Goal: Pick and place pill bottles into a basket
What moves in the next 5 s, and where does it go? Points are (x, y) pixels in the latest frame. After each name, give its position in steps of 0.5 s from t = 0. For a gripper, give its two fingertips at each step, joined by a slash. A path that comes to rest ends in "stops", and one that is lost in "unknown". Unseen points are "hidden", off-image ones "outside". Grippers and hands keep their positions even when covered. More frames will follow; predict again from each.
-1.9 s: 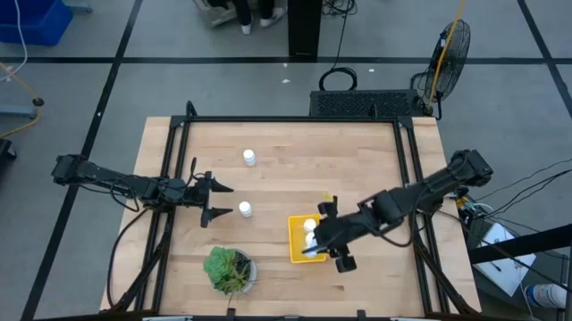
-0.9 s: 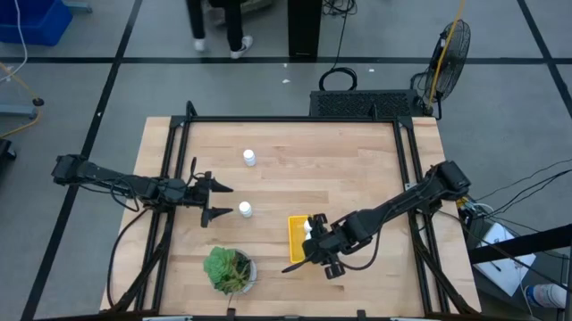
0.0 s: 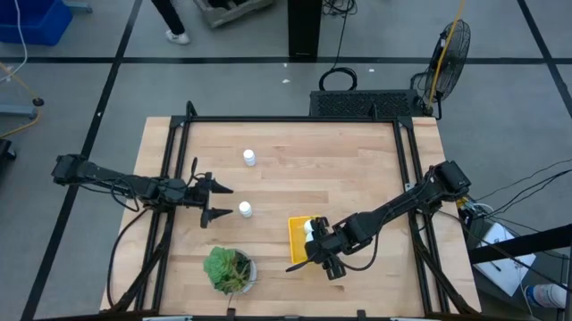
robot's right gripper: (316, 261)/(312, 247) (326, 238)/(324, 224) (342, 230)/(340, 217) (366, 239)/(359, 228) (374, 234)/(367, 222) stops

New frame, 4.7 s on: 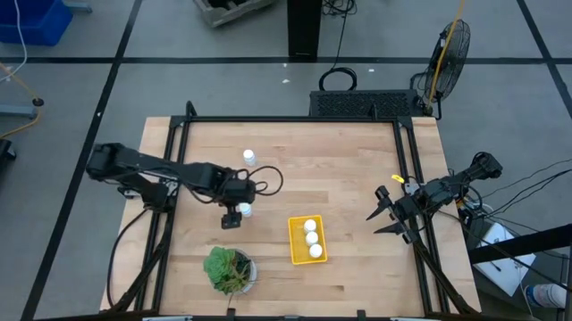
white pill bottle: (245, 210) (245, 210) (245, 210) (245, 210) (245, 210) (246, 210) (248, 208) (256, 207) (266, 220) hidden hidden
robot's left gripper: (240, 195)/(241, 215) (245, 197)/(245, 217) (249, 198)/(249, 218) (247, 197)/(248, 216) (245, 197)/(247, 217) (245, 200)/(246, 213) (248, 202)/(249, 211) (254, 194)/(256, 204) (270, 213)/(271, 224) (292, 234)/(291, 245) (294, 239)/(294, 250)

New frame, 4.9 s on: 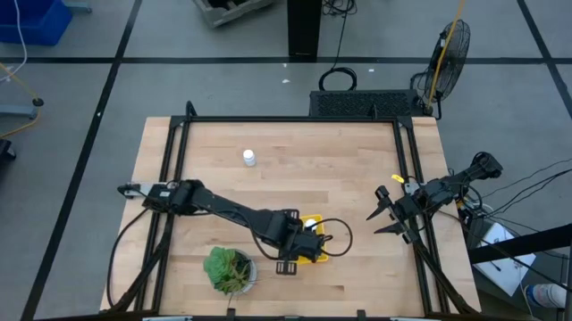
robot's left gripper: (294, 238)/(294, 249) (297, 236)/(297, 247) (299, 238)/(299, 249) (302, 243)/(301, 254) (302, 246)/(301, 257) (304, 246)/(303, 260) (302, 239)/(301, 255) (288, 195)/(289, 211) (279, 148)/(281, 162) (284, 131)/(287, 143) (290, 146)/(293, 157)

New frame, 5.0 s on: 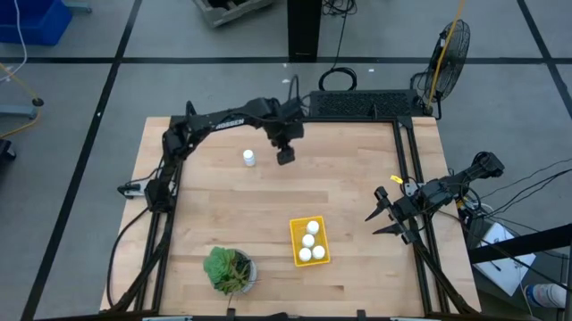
robot's left gripper: (288, 148)/(291, 158) (251, 130)/(255, 142) (241, 137)/(244, 149) (245, 144)/(248, 155) (247, 145)/(250, 156) (246, 151)/(249, 161) stops

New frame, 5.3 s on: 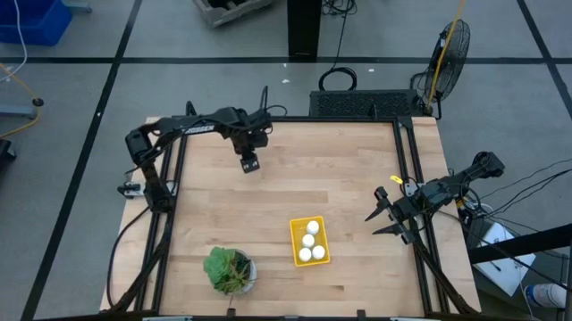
white pill bottle: hidden hidden (277, 223) (281, 222) (286, 220) (294, 219) (298, 223) hidden hidden hidden hidden
robot's left gripper: (249, 156)/(251, 163) (256, 163)/(259, 171) (269, 197)/(270, 208) (276, 214)/(277, 225) (282, 212)/(283, 222) (294, 207)/(295, 218) (295, 213)/(295, 223) (300, 216)/(300, 226) stops

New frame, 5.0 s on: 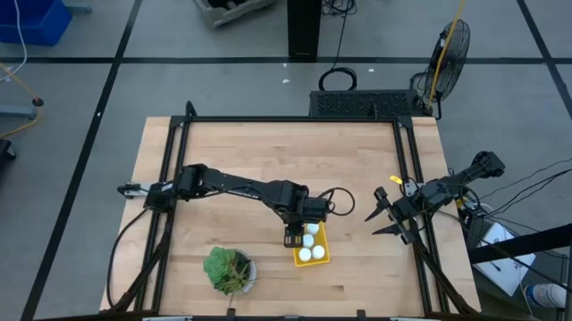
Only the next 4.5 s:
robot's left gripper: (298, 219)/(298, 229) (301, 220)/(301, 230) (300, 223)/(299, 233) (300, 222)/(300, 235) (295, 220)/(295, 233) (272, 205)/(271, 219) (232, 206)/(231, 219) (227, 214)/(225, 225) (222, 225)/(217, 236) (220, 225)/(213, 238)

